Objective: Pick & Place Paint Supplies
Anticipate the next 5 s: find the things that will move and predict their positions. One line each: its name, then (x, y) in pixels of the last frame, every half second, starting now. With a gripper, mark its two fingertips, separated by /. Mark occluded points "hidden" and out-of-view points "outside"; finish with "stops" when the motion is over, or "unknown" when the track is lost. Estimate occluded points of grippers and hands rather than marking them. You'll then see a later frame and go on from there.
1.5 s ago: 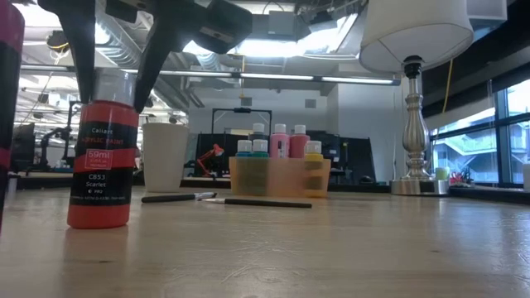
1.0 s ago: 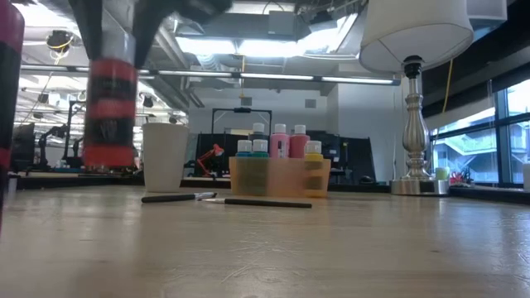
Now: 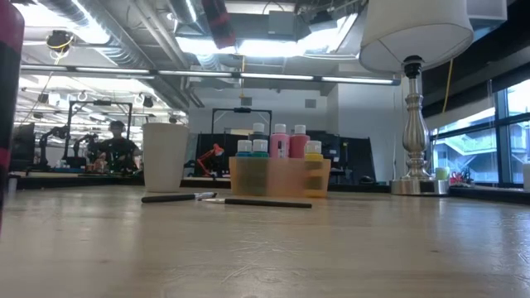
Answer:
red paint bottle: (215, 13) (228, 49) (241, 84) (249, 110) (249, 123) (249, 136) (247, 144) hidden hidden hidden hidden
robot's left gripper: outside (223, 37)/(217, 37) (246, 73)/(240, 73) (253, 93)/(247, 93) (254, 117)/(248, 117) (251, 125)/(246, 124) (251, 130)/(245, 129) (246, 140)/(240, 139) (248, 149)/(242, 148) (249, 149)/(242, 147) (245, 141)/(238, 140)

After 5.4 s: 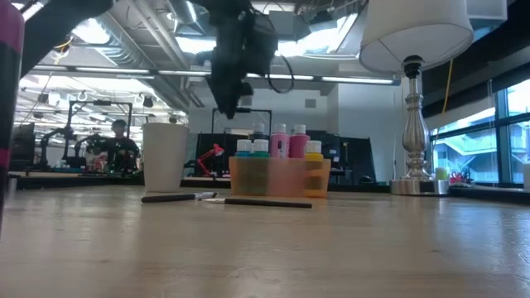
robot's left gripper: (230, 119)/(224, 114) (213, 61)/(210, 52) outside outside outside (170, 5)/outside (197, 100)/(211, 94) (207, 149)/(221, 144) (206, 180)/(219, 178) (211, 184)/(224, 183) (210, 198)/(222, 199)

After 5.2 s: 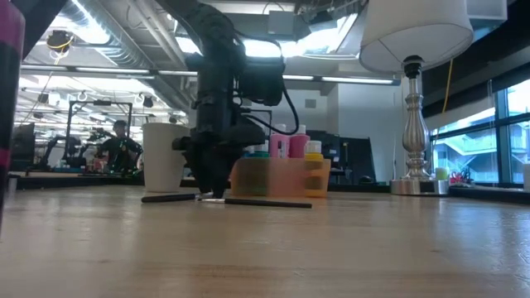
black-handled paintbrush: (178, 197) (178, 197) (173, 196) (166, 191) (152, 170) hidden hidden hidden hidden hidden hidden
robot's left gripper: (209, 198)/(220, 199) (213, 198)/(219, 200) (210, 206)/(213, 207) (212, 205)/(213, 205) (193, 171)/(193, 171) (209, 52)/(209, 52) outside outside outside outside outside

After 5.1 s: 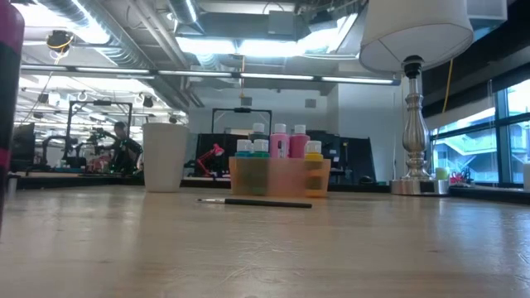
black-handled paintbrush: hidden hidden hidden hidden (159, 18) (170, 67) (174, 106) hidden hidden hidden hidden
robot's left gripper: outside outside outside outside outside (168, 36)/(168, 36) (184, 76)/(185, 76) (185, 101)/(185, 100) (189, 97)/(190, 95) (192, 39)/(193, 35) outside

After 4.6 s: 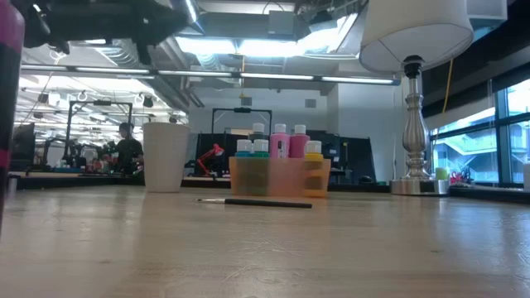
robot's left gripper: (189, 23)/(189, 18) outside outside outside outside outside outside outside outside stops

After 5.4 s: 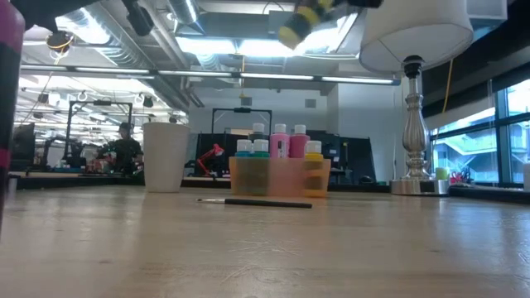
yellow paint bottle: (306, 17) (292, 51) (291, 89) (291, 117) (291, 144) (291, 158) (291, 165) (291, 167) (289, 168) (287, 168) (284, 169)
robot's right gripper: outside/(331, 5) (292, 16)/(296, 25) (293, 63)/(296, 69) (294, 97)/(298, 101) (294, 125)/(298, 127) (287, 133)/(291, 135) (292, 145)/(296, 146) (292, 148)/(296, 149) (291, 148)/(294, 149) (290, 147)/(294, 149) (287, 148)/(291, 149)

